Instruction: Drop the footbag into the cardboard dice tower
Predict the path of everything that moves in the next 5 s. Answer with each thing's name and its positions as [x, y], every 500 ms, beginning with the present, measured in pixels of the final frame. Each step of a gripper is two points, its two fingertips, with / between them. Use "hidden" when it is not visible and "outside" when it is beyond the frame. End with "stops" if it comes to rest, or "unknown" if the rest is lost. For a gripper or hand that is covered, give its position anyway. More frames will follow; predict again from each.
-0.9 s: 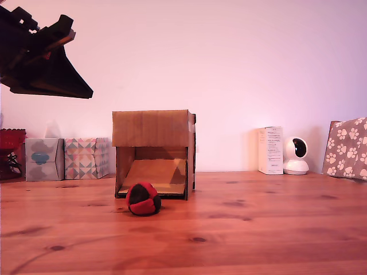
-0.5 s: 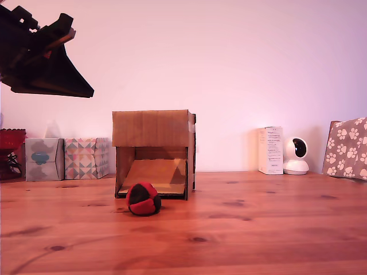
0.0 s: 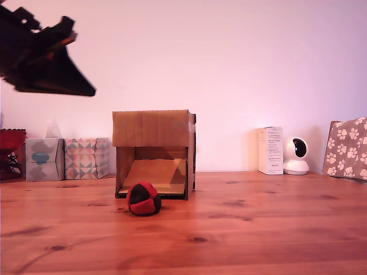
red and black footbag: [143, 199] [143, 199] [143, 199] [143, 199] [142, 198] [133, 175] [127, 82] [140, 50] [150, 74] [148, 136] [128, 189]
black robot gripper: [93, 96]/[96, 91] [119, 138]/[123, 136] [143, 163]/[151, 160] [132, 178]/[166, 179] [137, 191]/[159, 193] [132, 174]/[148, 179] [124, 80]/[141, 86] [137, 51]/[153, 54] [146, 73]/[160, 77] [146, 83]/[164, 82] [144, 92]/[155, 89]

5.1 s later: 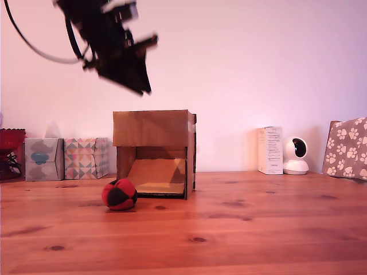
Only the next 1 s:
black robot gripper: [143, 95]/[150, 93] [151, 60]/[154, 58] [128, 74]/[132, 72]

